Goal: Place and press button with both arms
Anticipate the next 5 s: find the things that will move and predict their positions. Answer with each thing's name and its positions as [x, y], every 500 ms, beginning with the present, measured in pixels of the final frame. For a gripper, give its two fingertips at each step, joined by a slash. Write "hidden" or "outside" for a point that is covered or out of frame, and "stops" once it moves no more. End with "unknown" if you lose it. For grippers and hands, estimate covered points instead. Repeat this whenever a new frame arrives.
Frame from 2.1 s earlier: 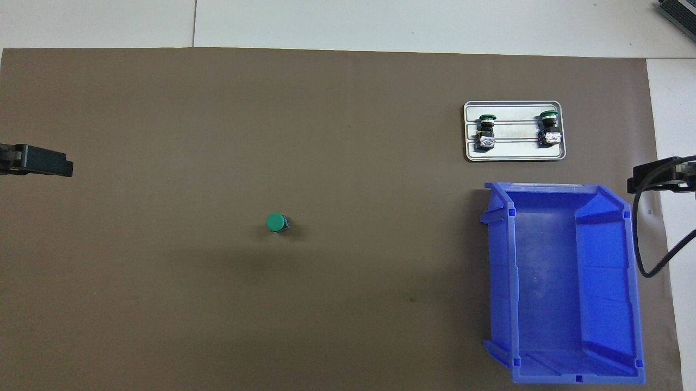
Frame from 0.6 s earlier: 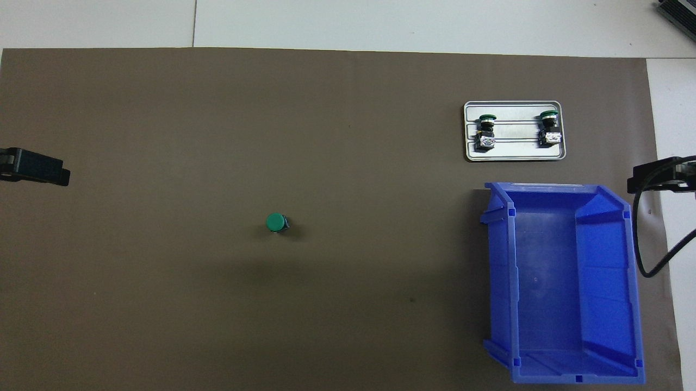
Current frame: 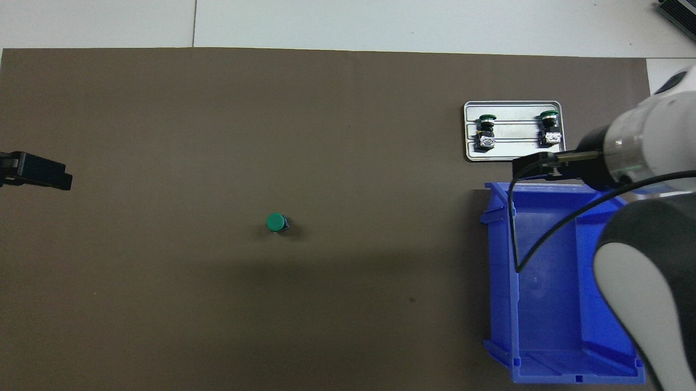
robot's right gripper: [576, 172]/[519, 174] [401, 179]/[353, 177] [314, 202]/[270, 206] [291, 212]/[253, 226] [292, 207]/[256, 223] [287, 208]/[263, 218] [276, 212]/[274, 213] [272, 209]/[272, 209] [283, 206]/[259, 216] [294, 212]/[258, 228] [295, 220]/[260, 236]

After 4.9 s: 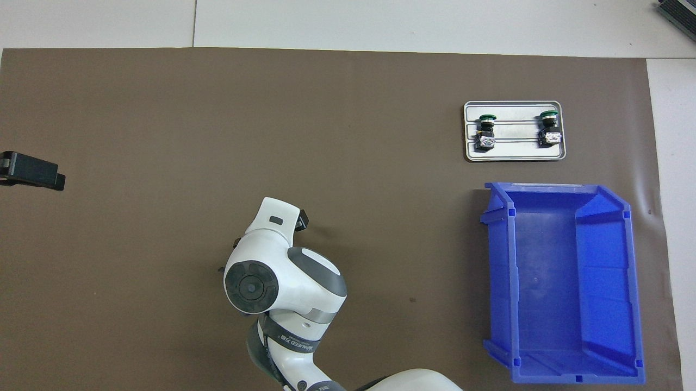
green push button: hidden hidden hidden hidden [476, 129] [548, 162] [573, 186] [558, 204] [547, 216] [541, 223] [541, 223]
robot's right gripper: [294, 219]/[259, 235] [289, 224]/[271, 232] [289, 223]/[272, 230] [332, 185]/[312, 191] [483, 134]/[461, 141] [584, 164]/[565, 171] [566, 200]/[549, 206] [554, 214]/[537, 218] [559, 214]/[527, 220] [585, 190]/[542, 194] [641, 174]/[589, 171]

